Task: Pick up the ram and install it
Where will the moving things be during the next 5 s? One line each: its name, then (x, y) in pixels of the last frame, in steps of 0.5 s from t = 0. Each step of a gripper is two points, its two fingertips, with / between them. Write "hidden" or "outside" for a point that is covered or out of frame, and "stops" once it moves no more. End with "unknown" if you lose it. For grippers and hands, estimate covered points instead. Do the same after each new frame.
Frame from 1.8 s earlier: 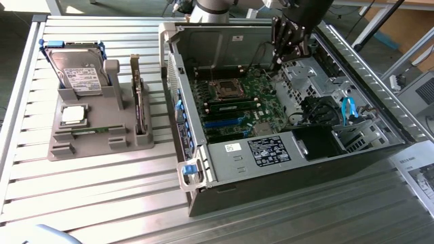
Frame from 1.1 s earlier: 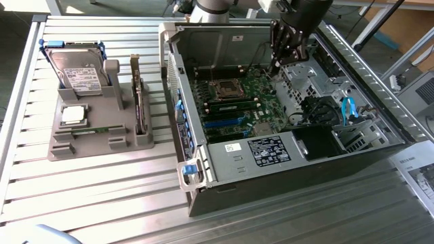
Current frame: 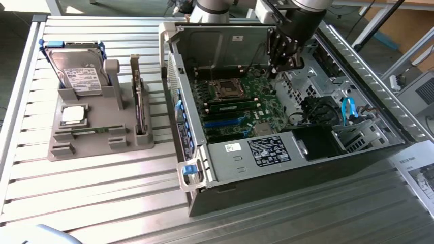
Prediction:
black robot gripper: (269, 80)/(269, 78) (268, 82)/(268, 80) (267, 84)/(267, 82) (266, 87)/(266, 85) (265, 90)/(265, 88) (264, 91)/(264, 89) (263, 93)/(263, 91) (262, 95)/(262, 93) (260, 96)/(261, 94) stops

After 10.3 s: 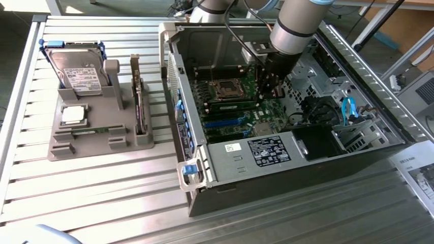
black robot gripper: (257, 102)/(258, 100) (258, 101)/(259, 99) (259, 99)/(260, 97) (260, 98)/(261, 96) (261, 96)/(262, 94) (260, 96)/(261, 94) (257, 96)/(257, 94) (253, 96)/(254, 94) (250, 96)/(250, 94) (246, 96)/(246, 94) (241, 97)/(242, 95)

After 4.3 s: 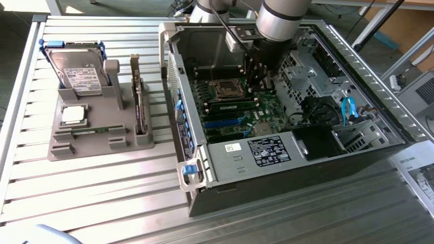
black robot gripper: (248, 96)/(248, 94) (243, 97)/(244, 95) (238, 97)/(239, 95) (234, 98)/(234, 96) (230, 98)/(230, 96) (229, 99)/(229, 96) (228, 99)/(228, 96) (227, 99)/(227, 96) stops

